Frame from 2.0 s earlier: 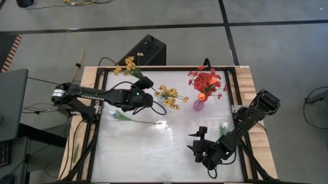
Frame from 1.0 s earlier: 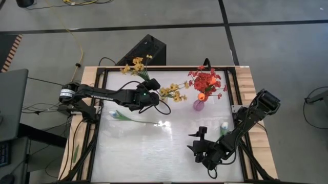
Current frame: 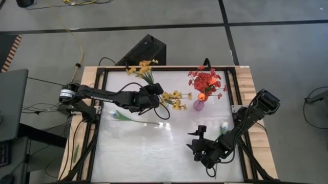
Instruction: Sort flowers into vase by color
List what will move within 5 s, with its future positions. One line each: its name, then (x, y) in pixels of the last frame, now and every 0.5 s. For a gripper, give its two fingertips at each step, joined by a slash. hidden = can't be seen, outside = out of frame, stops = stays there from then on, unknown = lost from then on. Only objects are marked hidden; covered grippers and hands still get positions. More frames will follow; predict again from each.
yellow flower bunch: (145, 76) (145, 78) (145, 79) (145, 80) (146, 83) (147, 89) stops
robot's left gripper: (153, 83)/(152, 84) (154, 85)/(152, 85) (154, 88)/(154, 88) (154, 88)/(154, 88) (155, 92)/(155, 92) (157, 96)/(157, 96) (161, 99)/(158, 100) (163, 98)/(159, 99) (153, 88)/(151, 91) (114, 67)/(119, 71) (133, 82)/(137, 84)
robot's right gripper: (187, 144)/(188, 134) (180, 143)/(182, 132) (173, 120)/(176, 115) (169, 117)/(169, 117) (166, 114)/(166, 114) (165, 112)/(165, 112) (165, 112)/(165, 112) (165, 113)/(165, 113) stops

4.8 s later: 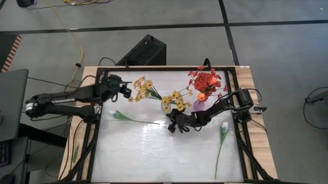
yellow flower bunch: (147, 91) (151, 92) (156, 92) (157, 92) (157, 90) stops
white tulip: (221, 145) (221, 145) (221, 145) (221, 145) (221, 145) (221, 145) (221, 145) (221, 145) (207, 144) (185, 143) (178, 141)
robot's left gripper: (123, 80)/(128, 83) (144, 78)/(147, 81) (155, 78)/(159, 82) (147, 73)/(151, 77) (114, 69)/(119, 73) (143, 101)/(145, 106) (153, 115)/(154, 121) (156, 112)/(157, 118) (156, 113)/(157, 119) (162, 129)/(161, 134) (177, 141)/(175, 147)
robot's right gripper: (166, 115)/(166, 115) (166, 114)/(166, 114) (166, 113)/(167, 113) (169, 116)/(169, 116) (189, 145)/(189, 145) (217, 148)/(218, 148) (225, 144)/(227, 143) (220, 147)/(226, 144) (214, 144)/(214, 144) (188, 150)/(188, 149) (172, 144)/(172, 143)

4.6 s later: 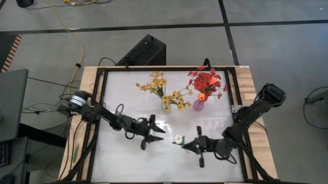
yellow flower bunch: (156, 88) (156, 88) (156, 88) (156, 88) (156, 88) (156, 88) (156, 88) (158, 87) (158, 86) (160, 86) (164, 85)
white tulip: (180, 143) (177, 140) (174, 138) (171, 136) (168, 125) (169, 113) (165, 101) (156, 94) (154, 92) stops
robot's left gripper: (165, 132)/(164, 138) (177, 142)/(175, 148) (177, 144)/(175, 148) (176, 144)/(176, 144) (170, 126)/(170, 126) (168, 114)/(168, 114) (165, 102)/(165, 102) (161, 97)/(161, 97) stops
robot's right gripper: (183, 147)/(183, 147) (172, 143)/(172, 143) (172, 142)/(172, 141) (173, 145)/(173, 139) (182, 151)/(181, 141) (185, 147)/(185, 138) stops

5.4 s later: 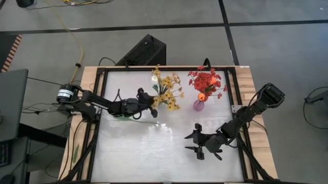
white tulip: (158, 89) (152, 96) stops
white tulip with blue base: (130, 119) (130, 119) (130, 119) (130, 119) (130, 121) (146, 133) (152, 147) (152, 147) (154, 146) (158, 149) (163, 140)
robot's left gripper: (161, 96)/(161, 96) (160, 99)/(161, 102) (142, 105)/(143, 112) (134, 118)/(134, 124) (131, 123)/(131, 125) (152, 136)/(152, 136) (157, 147)/(157, 147) (157, 147)/(157, 147) (158, 146)/(158, 147) (161, 138)/(160, 142) (170, 131)/(169, 135)
robot's right gripper: (185, 148)/(185, 139) (185, 148)/(184, 139) (185, 148)/(185, 139) (185, 148)/(184, 139) (185, 148)/(184, 139) (181, 148)/(180, 139) (174, 147)/(172, 139) (169, 144)/(167, 138) (170, 140)/(170, 140) (176, 145)/(176, 145) (178, 146)/(178, 145)

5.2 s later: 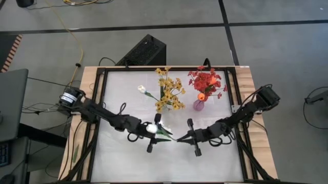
white tulip with blue base: (165, 134) (164, 130) (163, 125) (163, 111) (164, 105) (162, 104) (160, 102) (156, 100) (155, 90) stops
robot's left gripper: (172, 134)/(171, 139) (173, 133)/(173, 137) (172, 129)/(172, 129) (164, 112)/(164, 112) (167, 104)/(167, 104) (166, 102)/(166, 102) (163, 98)/(163, 98) (162, 97)/(162, 97) (161, 97)/(161, 97) (159, 94)/(159, 94) (158, 95)/(158, 95)
robot's right gripper: (177, 141)/(177, 141) (176, 138)/(176, 138) (176, 140)/(175, 133) (176, 143)/(175, 133) (177, 143)/(175, 134) (178, 143)/(176, 134) (177, 142)/(176, 133) (177, 142)/(176, 133) (177, 141)/(175, 132) (175, 136)/(174, 127) (170, 123)/(171, 114)

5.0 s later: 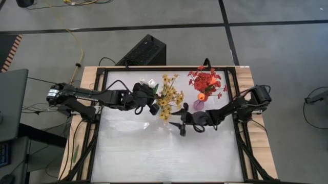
robot's left gripper: (158, 95)/(158, 95) (160, 98)/(160, 98) (160, 99)/(161, 101) (154, 96)/(156, 100) (142, 103)/(143, 108) (143, 128)/(143, 133) (139, 117)/(138, 122) (129, 112)/(129, 116) stops
robot's right gripper: (170, 123)/(171, 114) (167, 124)/(168, 116) (167, 125)/(169, 117) (168, 125)/(169, 116) (180, 134)/(180, 125) (188, 148)/(187, 138) (188, 133)/(188, 125) (195, 118)/(195, 117) (197, 120)/(197, 120) (203, 114)/(203, 114) (204, 112)/(204, 111)

